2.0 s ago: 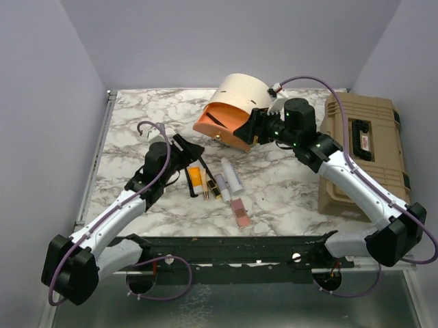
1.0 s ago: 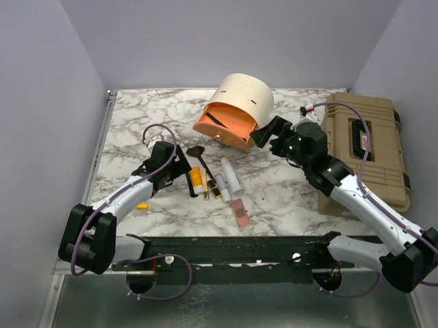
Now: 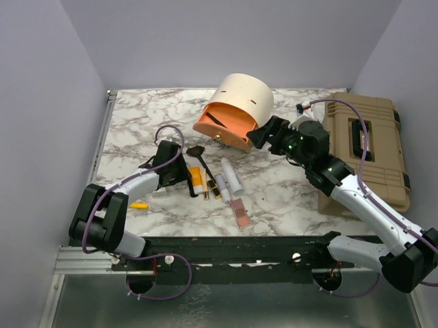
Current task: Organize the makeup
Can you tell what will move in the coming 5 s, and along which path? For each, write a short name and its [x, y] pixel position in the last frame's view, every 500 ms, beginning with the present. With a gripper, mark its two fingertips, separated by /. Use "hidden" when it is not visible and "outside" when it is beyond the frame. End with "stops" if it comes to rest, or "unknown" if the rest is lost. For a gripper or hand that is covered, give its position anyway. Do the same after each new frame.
slim black makeup brush: [188, 175] [187, 175] [185, 176] [185, 176] [184, 175] [181, 170] [177, 154] [175, 136] [183, 119] [198, 113] [209, 114]
robot's left gripper: [184, 177]/[191, 175] [184, 178]/[189, 177] [186, 179]/[187, 179] [183, 179]/[189, 178] [185, 178]/[186, 178] [181, 177]/[182, 176] [182, 153]/[184, 152] [176, 142]/[177, 141] [182, 118]/[183, 118] [198, 115]/[199, 114] [209, 113]/[210, 113]
robot's right gripper: [249, 132]/[268, 137] [249, 133]/[267, 138] [251, 133]/[270, 138] [255, 120]/[275, 127] [256, 128]/[276, 135] [255, 129]/[276, 136] [262, 129]/[284, 135] [264, 123]/[286, 127] [254, 120]/[274, 119] [247, 125]/[263, 123] [236, 129]/[247, 125]

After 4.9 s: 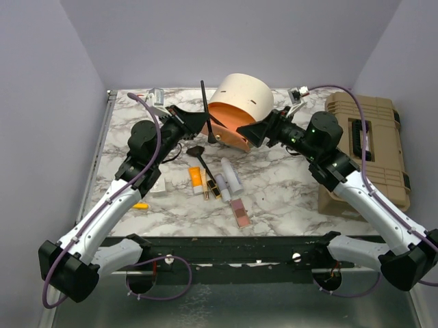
slim black makeup brush: [207, 113] [214, 121] [214, 121] [214, 120] [215, 120] [214, 120] [221, 117] [227, 107] [232, 110] [234, 115] [232, 118]
robot's left gripper: [208, 113]/[208, 113] [214, 120]/[215, 120] [214, 120]/[215, 120] [214, 120]/[214, 120] [214, 120]/[215, 120] [215, 120]/[215, 120] [200, 126]/[213, 120] [206, 140]/[220, 137] [212, 143]/[225, 141] [215, 138]/[222, 137] [218, 137]/[221, 136]
robot's right gripper: [238, 128]/[250, 124] [233, 126]/[242, 123] [219, 132]/[225, 130] [216, 132]/[219, 131] [214, 132]/[216, 131] [215, 131]/[215, 131] [222, 129]/[223, 129] [231, 114]/[232, 113] [237, 120]/[239, 119] [237, 124]/[239, 124] [235, 127]/[237, 126]

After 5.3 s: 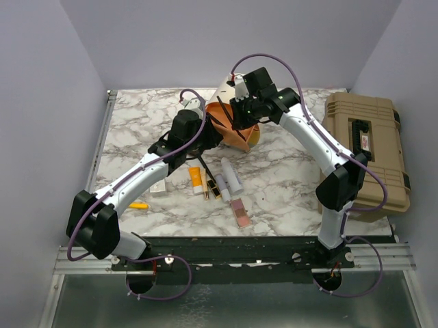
robot's left gripper: [218, 137]/[222, 136] [218, 137]/[222, 137] [219, 138]/[223, 138] [219, 138]/[223, 137] [213, 135]/[228, 134] [204, 136]/[221, 135] [173, 157]/[188, 147] [176, 161]/[185, 153] [186, 156]/[191, 150] [192, 152]/[193, 151] [185, 152]/[185, 152]
robot's right gripper: [234, 128]/[235, 127] [234, 127]/[235, 126] [234, 127]/[238, 125] [234, 124]/[238, 122] [234, 117]/[240, 114] [243, 116]/[253, 114] [250, 115]/[261, 115] [253, 120]/[264, 120] [253, 119]/[264, 119] [251, 111]/[265, 110] [250, 112]/[265, 111]

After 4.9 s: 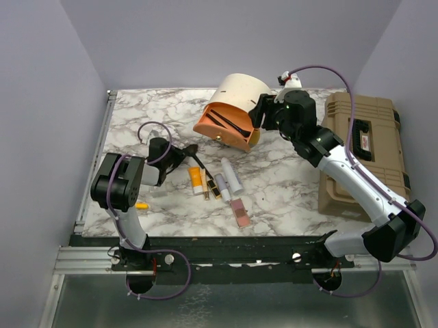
black fan-head makeup brush: [199, 161] [183, 163] [182, 163] [181, 162] [181, 162] [182, 161] [183, 159] [182, 158] [182, 157] [181, 156] [177, 155]
robot's left gripper: [187, 152]/[187, 152] [169, 157]/[169, 157] [160, 159]/[168, 152] [173, 162]/[178, 155] [174, 160]/[178, 154] [173, 158]/[177, 153] [175, 158]/[179, 154] [176, 155]/[178, 152] [176, 154]/[179, 150] [177, 152]/[178, 151] [173, 153]/[175, 152]
robot's right gripper: [250, 112]/[266, 111] [248, 113]/[264, 112] [247, 116]/[263, 115] [247, 116]/[263, 116] [249, 115]/[264, 114] [249, 115]/[265, 114] [249, 115]/[265, 114] [249, 116]/[265, 115] [249, 116]/[265, 115] [249, 116]/[265, 115] [242, 117]/[260, 115]

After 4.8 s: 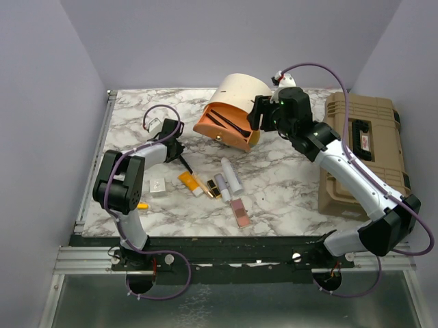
black fan-head makeup brush: [180, 156] [173, 154] [169, 140] [187, 121] [199, 109] [207, 106] [209, 105] [211, 103] [220, 102] [229, 102] [231, 108]
robot's left gripper: [175, 152]/[177, 151] [165, 148]/[167, 147] [161, 133]/[162, 132] [177, 109]/[178, 108] [195, 97]/[196, 97] [204, 97]/[205, 96] [206, 94]/[207, 93] [205, 94]/[206, 93] [201, 106]/[211, 97] [206, 131]/[220, 125] [213, 141]/[224, 139]
robot's right gripper: [248, 116]/[265, 115] [232, 122]/[248, 116] [227, 129]/[239, 120] [221, 131]/[230, 124] [218, 129]/[226, 125] [216, 127]/[222, 125] [214, 127]/[216, 127] [216, 126]/[217, 126] [224, 121]/[226, 121] [237, 127]/[239, 126] [238, 127]/[240, 127]

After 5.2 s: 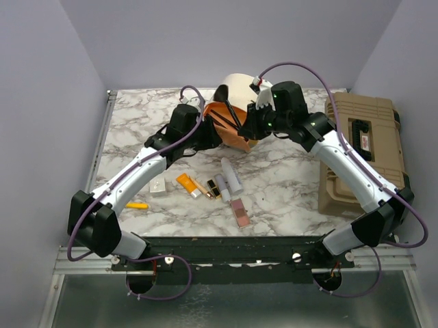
black fan-head makeup brush: [231, 111] [235, 116] [234, 118] [232, 118] [231, 118] [230, 121] [229, 122] stops
robot's right gripper: [240, 132]/[241, 131] [245, 136]/[246, 136] [244, 139]/[246, 138] [243, 133]/[245, 132] [241, 131]/[243, 130] [238, 129]/[244, 127] [236, 128]/[241, 127] [235, 130]/[236, 130] [238, 127]/[241, 126] [246, 107]/[266, 104] [246, 79]/[266, 80]

